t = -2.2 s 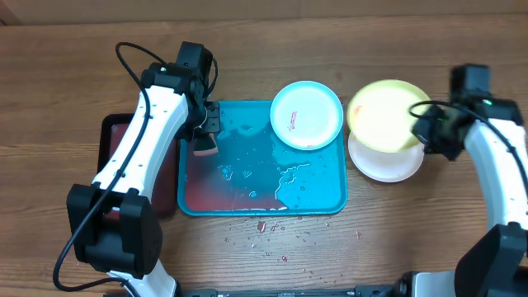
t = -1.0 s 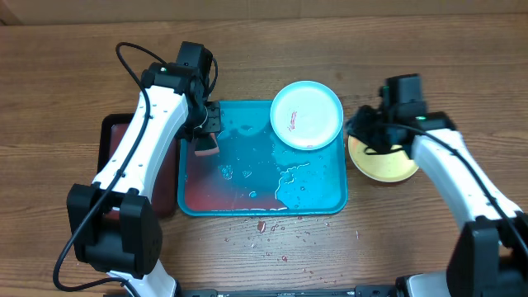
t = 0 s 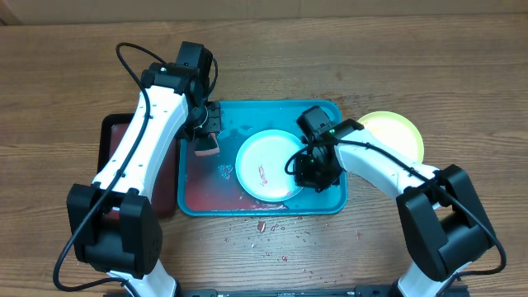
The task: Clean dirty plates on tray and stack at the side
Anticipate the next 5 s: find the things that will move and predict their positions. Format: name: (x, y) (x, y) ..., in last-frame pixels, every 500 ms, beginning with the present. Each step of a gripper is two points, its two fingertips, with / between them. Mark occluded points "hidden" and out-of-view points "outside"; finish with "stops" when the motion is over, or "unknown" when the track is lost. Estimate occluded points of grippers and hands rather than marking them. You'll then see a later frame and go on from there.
light blue plate: (272, 165) (271, 163) (265, 161) (259, 159) (253, 158) (253, 159) (252, 162) (250, 166) (249, 164) (248, 164) (258, 170)
pink and green sponge: (206, 144) (206, 144) (215, 150) (224, 156) (233, 162) (248, 165) (246, 164) (232, 176) (235, 169) (239, 174) (230, 141)
robot's left gripper: (205, 133)/(205, 133) (205, 133)/(205, 133) (208, 133)/(208, 133) (242, 145)/(243, 145) (228, 152)/(229, 152) (258, 170)/(258, 170) (229, 149)/(229, 149) (252, 177)/(252, 177) (236, 159)/(236, 159) (237, 179)/(237, 179) (231, 130)/(231, 130)
robot's right gripper: (300, 182)/(311, 183) (304, 154)/(317, 151) (305, 162)/(305, 162) (292, 166)/(292, 166) (291, 167)/(291, 167) (291, 168)/(291, 168) (291, 168)/(291, 168) (289, 171)/(289, 171) (289, 170)/(289, 170) (288, 171)/(288, 171) (296, 177)/(296, 177)

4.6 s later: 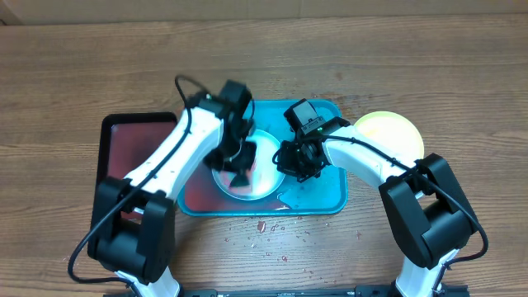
light blue plate: (248, 164) (261, 172) (297, 152) (310, 140) (313, 119) (345, 118) (377, 116) (384, 124) (384, 134) (384, 144) (384, 146)
pink and green sponge: (240, 176) (228, 132) (215, 128) (215, 128) (215, 128) (214, 128) (213, 129) (192, 139) (166, 152) (140, 166) (139, 169)
robot's left gripper: (242, 169)/(242, 169) (223, 127)/(223, 127) (213, 124)/(213, 124) (213, 124)/(213, 124) (213, 124)/(213, 124) (212, 124)/(213, 124) (210, 125)/(210, 125) (206, 125)/(206, 125) (146, 143)/(146, 143) (123, 159)/(124, 158) (126, 184)/(154, 171)
robot's right gripper: (288, 171)/(288, 171) (303, 175)/(303, 175) (344, 154)/(344, 154) (352, 150)/(352, 150) (346, 138)/(346, 138) (356, 148)/(356, 148) (400, 140)/(400, 140) (409, 165)/(417, 173) (387, 139)/(413, 160) (338, 133)/(372, 144) (336, 136)/(370, 146)

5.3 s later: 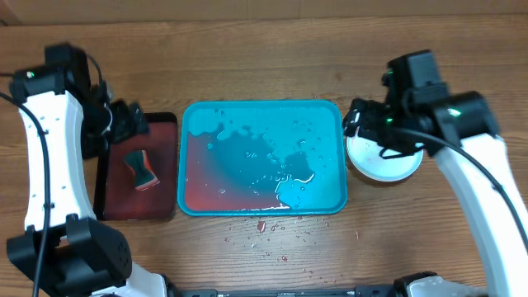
robot's left gripper: (113, 150)/(151, 131) (144, 110)/(181, 91) (144, 110)/(181, 91) (145, 109)/(181, 91) (145, 109)/(181, 91) (144, 109)/(181, 91) (145, 109)/(181, 91) (144, 109)/(181, 91) (143, 114)/(193, 110) (70, 142)/(134, 133) (113, 150)/(168, 151)
robot's right gripper: (345, 125)/(383, 136) (378, 144)/(426, 154) (385, 145)/(435, 157) (394, 138)/(444, 138) (374, 166)/(416, 159) (367, 172)/(407, 166) stops

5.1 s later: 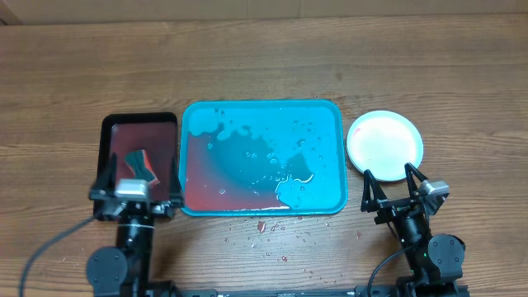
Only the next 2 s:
robot's left gripper: (117, 153)/(171, 156) (136, 167)/(184, 173) (141, 171)/(187, 177) stops

